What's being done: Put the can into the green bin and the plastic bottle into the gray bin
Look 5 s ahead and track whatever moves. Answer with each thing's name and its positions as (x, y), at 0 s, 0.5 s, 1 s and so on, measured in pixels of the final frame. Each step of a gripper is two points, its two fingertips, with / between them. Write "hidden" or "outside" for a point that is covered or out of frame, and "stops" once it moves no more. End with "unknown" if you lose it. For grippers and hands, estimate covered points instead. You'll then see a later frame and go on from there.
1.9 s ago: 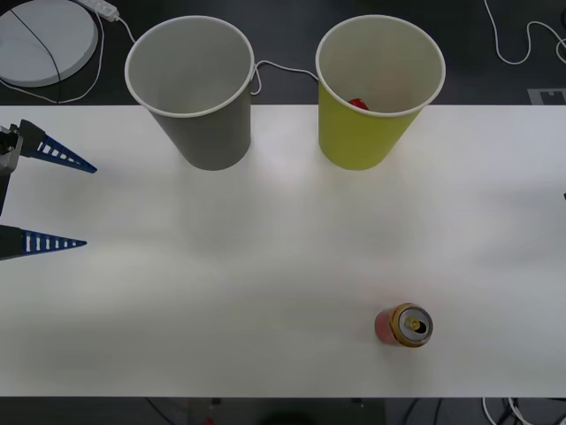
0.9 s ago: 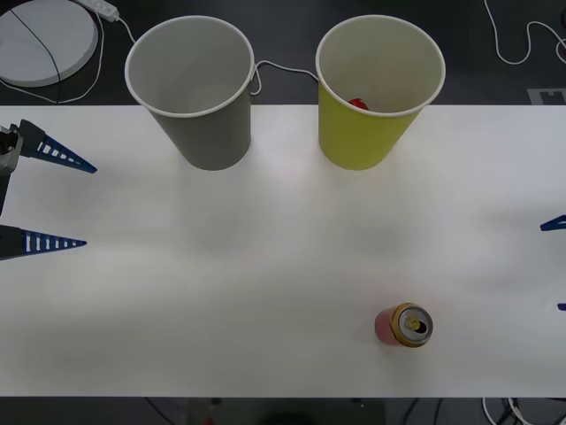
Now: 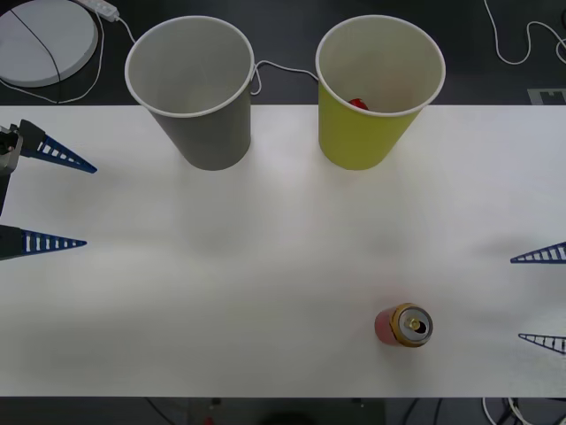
red and gold soda can: (403, 325) (403, 325) (403, 325) (403, 325) (403, 325) (403, 325) (403, 328) (418, 316) (432, 303) (448, 288) (475, 252)
right gripper: (510, 260)/(518, 335) (483, 274)/(486, 345) (456, 287)/(454, 356) (430, 294)/(426, 363) (411, 296)/(405, 363) (397, 294)/(391, 359) (390, 305)/(385, 346) (404, 295)/(399, 333) (417, 286)/(414, 320) (431, 275)/(429, 305) (452, 239)/(451, 267)

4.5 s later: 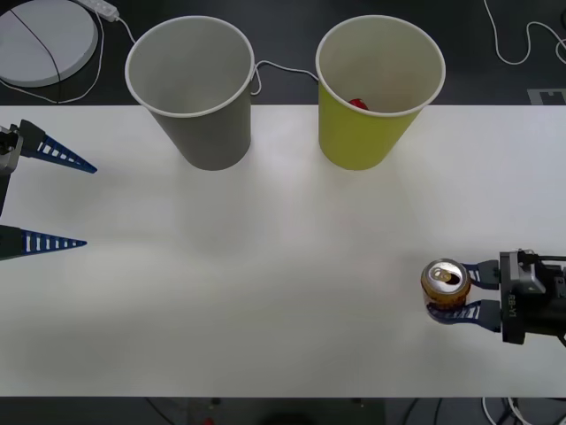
red and gold soda can: (446, 290) (473, 254) (500, 219) (524, 181) (502, 107) (461, 58) (419, 39) (394, 58) (372, 101) (365, 113) (365, 113)
right gripper: (430, 277)/(427, 307) (451, 242)/(450, 270) (472, 206)/(472, 232) (490, 169)/(492, 192) (467, 100)/(471, 125) (429, 51)/(433, 76) (388, 30)/(392, 55) (369, 19)/(373, 52) (380, 5)/(378, 57) (432, 8)/(419, 58) (466, 43)/(462, 101)

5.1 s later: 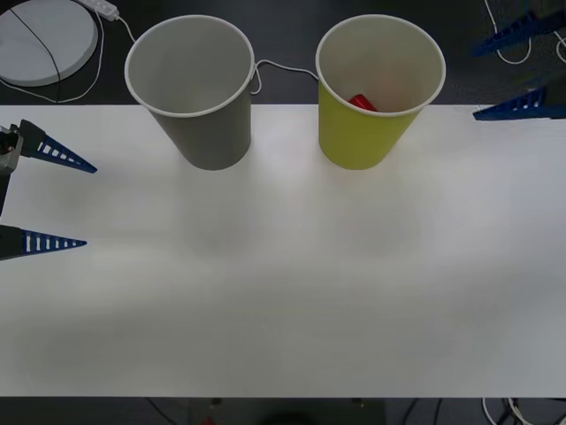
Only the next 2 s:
right gripper: (473, 53)/(473, 115) (486, 104)/(491, 172) (499, 155)/(510, 229) (505, 190)/(514, 268) (496, 201)/(502, 279)

